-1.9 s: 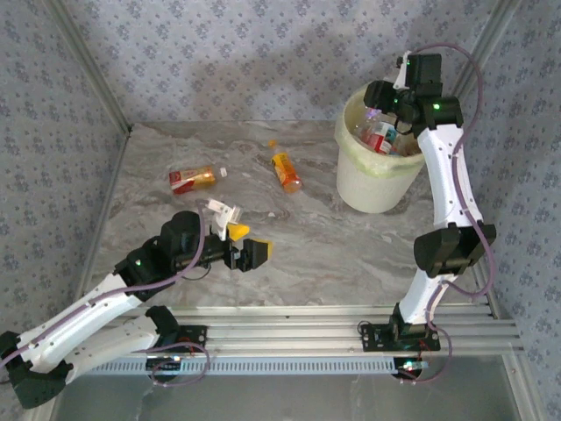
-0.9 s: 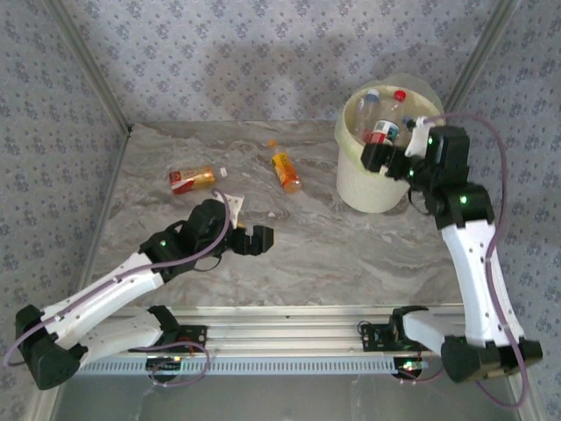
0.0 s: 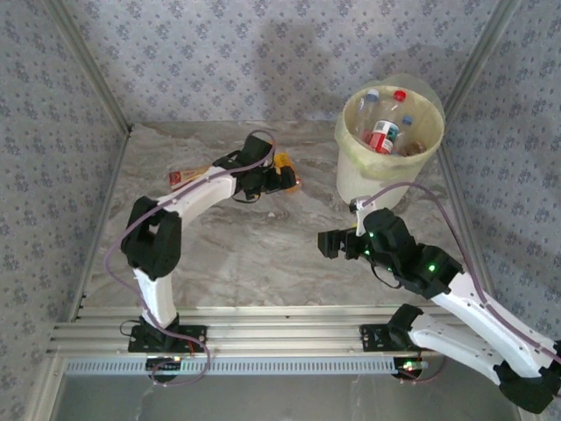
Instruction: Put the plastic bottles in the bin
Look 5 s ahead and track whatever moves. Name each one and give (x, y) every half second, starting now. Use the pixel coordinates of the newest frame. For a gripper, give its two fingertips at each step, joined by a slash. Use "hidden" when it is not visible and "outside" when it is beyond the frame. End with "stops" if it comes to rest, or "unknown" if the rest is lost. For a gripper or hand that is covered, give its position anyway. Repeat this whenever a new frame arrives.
orange drink bottle: (285, 168) (285, 168) (285, 167) (285, 170) (282, 178) (282, 188) (295, 202) (308, 217) (312, 217) (316, 217) (354, 184)
robot's left gripper: (263, 191)/(290, 182) (268, 192)/(292, 181) (277, 188)/(299, 175) (281, 185)/(298, 175) (282, 190)/(294, 184) (280, 210)/(293, 211) (292, 228)/(305, 236) (296, 238)/(309, 248) (302, 240)/(315, 251) (299, 235)/(321, 254) (288, 224)/(308, 247)
robot's right gripper: (321, 234)/(352, 227) (323, 240)/(355, 233) (323, 241)/(355, 235) (324, 243)/(356, 237) (325, 244)/(357, 239) (323, 240)/(354, 239) (317, 211)/(342, 215) (311, 203)/(333, 207) (311, 201)/(329, 205) (315, 198)/(328, 201) (363, 158)/(381, 159)

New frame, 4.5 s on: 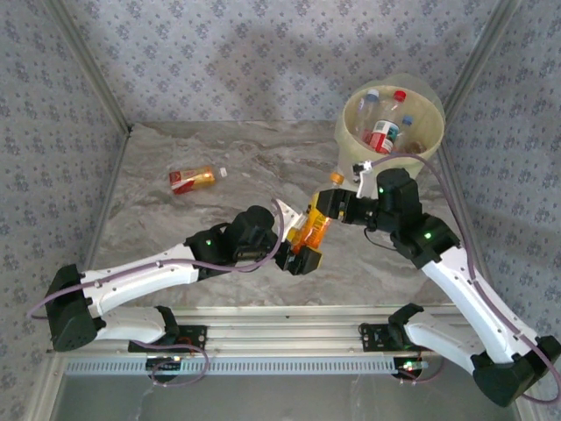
orange drink bottle: (316, 217) (354, 184) (392, 151) (414, 131) stops
robot's left gripper: (299, 235)/(321, 254) (288, 224)/(309, 247) (272, 226)/(294, 249) (267, 230)/(289, 253) (267, 232)/(289, 255) (255, 231)/(280, 250) (223, 211)/(252, 223) (201, 193)/(231, 191) (189, 185)/(211, 166) (187, 187)/(200, 164) (184, 188)/(194, 166)
robot's right gripper: (315, 198)/(328, 201) (362, 159)/(379, 160) (407, 102)/(430, 107) (428, 95)/(450, 102) (406, 110)/(428, 116) (403, 105)/(435, 115) (389, 134)/(423, 144) (346, 203)/(374, 205) (326, 230)/(354, 227) (315, 241)/(343, 234) (316, 243)/(345, 236)

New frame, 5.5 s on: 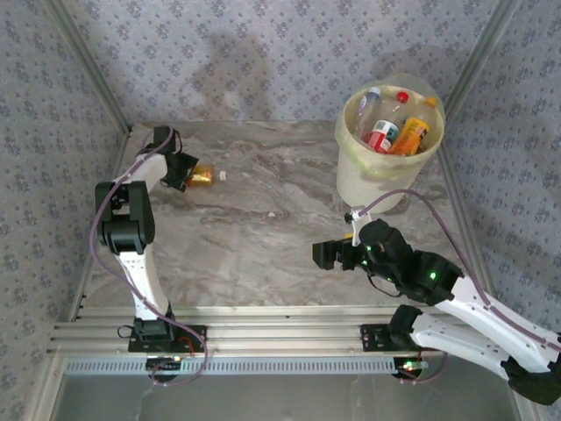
red and gold labelled bottle: (195, 175) (194, 183) (215, 198) (229, 205) (243, 212) (258, 218) (288, 194) (318, 169) (348, 145) (373, 117) (373, 118)
robot's left gripper: (186, 184)/(193, 168) (185, 191)/(192, 176) (204, 204)/(213, 190) (237, 216)/(250, 205) (247, 222)/(259, 212) (249, 222)/(261, 212) (248, 221)/(263, 209) (245, 204)/(262, 192) (237, 198)/(254, 199) (236, 203)/(252, 206) (237, 206)/(254, 209)
robot's right gripper: (315, 246)/(345, 238) (313, 248)/(343, 240) (295, 260)/(322, 248) (273, 245)/(297, 236) (273, 242)/(292, 235) (275, 242)/(288, 238) (277, 240)/(284, 237) (300, 227)/(307, 224) (362, 183)/(372, 180) (383, 152)/(394, 150) (382, 148)/(393, 145)

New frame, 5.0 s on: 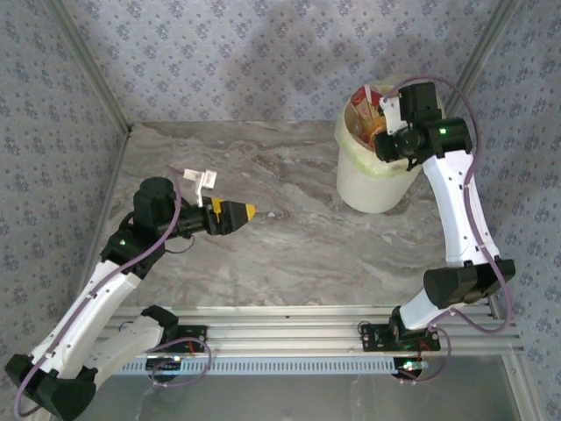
red and gold labelled bottle: (373, 118) (367, 124) (367, 124) (369, 126) (372, 130) (376, 135) (378, 139) stops
robot's right gripper: (382, 148)/(393, 145) (393, 151)/(413, 146) (368, 137)/(403, 133) (348, 110)/(383, 110) (340, 108)/(373, 104) (351, 113)/(377, 105) (360, 119)/(385, 107) (353, 137)/(386, 120) (374, 130)/(410, 128) (376, 132)/(403, 134) (375, 132)/(407, 133)

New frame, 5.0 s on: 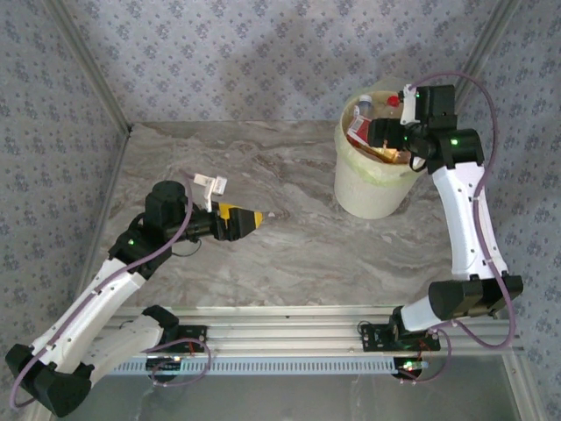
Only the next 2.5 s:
robot's left gripper: (243, 211)/(261, 216) (227, 191)/(252, 200) (194, 199)/(227, 207) (170, 215)/(205, 219) (161, 224)/(195, 224) (156, 219)/(188, 216)
robot's right gripper: (375, 131)/(408, 133) (379, 155)/(419, 154) (379, 200)/(414, 203) (385, 218)/(418, 225) (386, 214)/(417, 221) (376, 205)/(406, 207)

